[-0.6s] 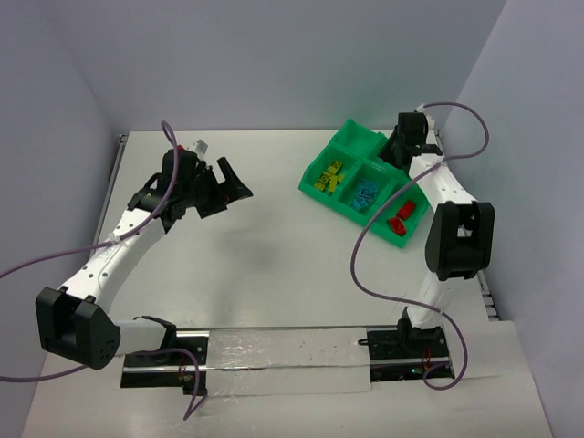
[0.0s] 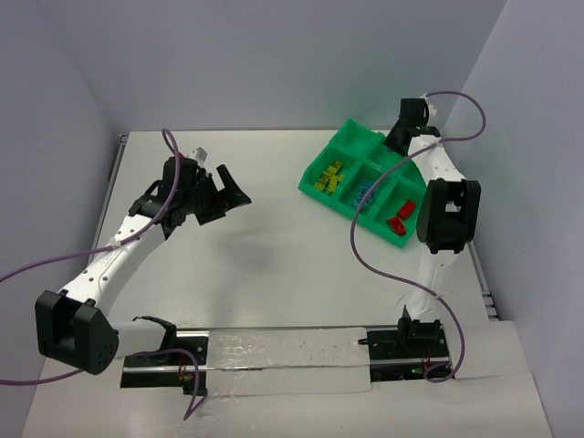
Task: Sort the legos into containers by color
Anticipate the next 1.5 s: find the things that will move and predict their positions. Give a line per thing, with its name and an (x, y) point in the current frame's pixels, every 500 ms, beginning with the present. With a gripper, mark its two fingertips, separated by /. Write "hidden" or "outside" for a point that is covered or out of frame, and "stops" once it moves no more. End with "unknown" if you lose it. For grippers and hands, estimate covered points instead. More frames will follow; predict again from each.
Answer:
robot's left gripper: (225, 212)/(249, 200) (221, 209)/(245, 198) (219, 205)/(244, 195) (213, 199)/(239, 192)
robot's right gripper: (389, 145)/(395, 149) (385, 144)/(398, 152) (392, 137)/(414, 151) (396, 173)/(423, 190)

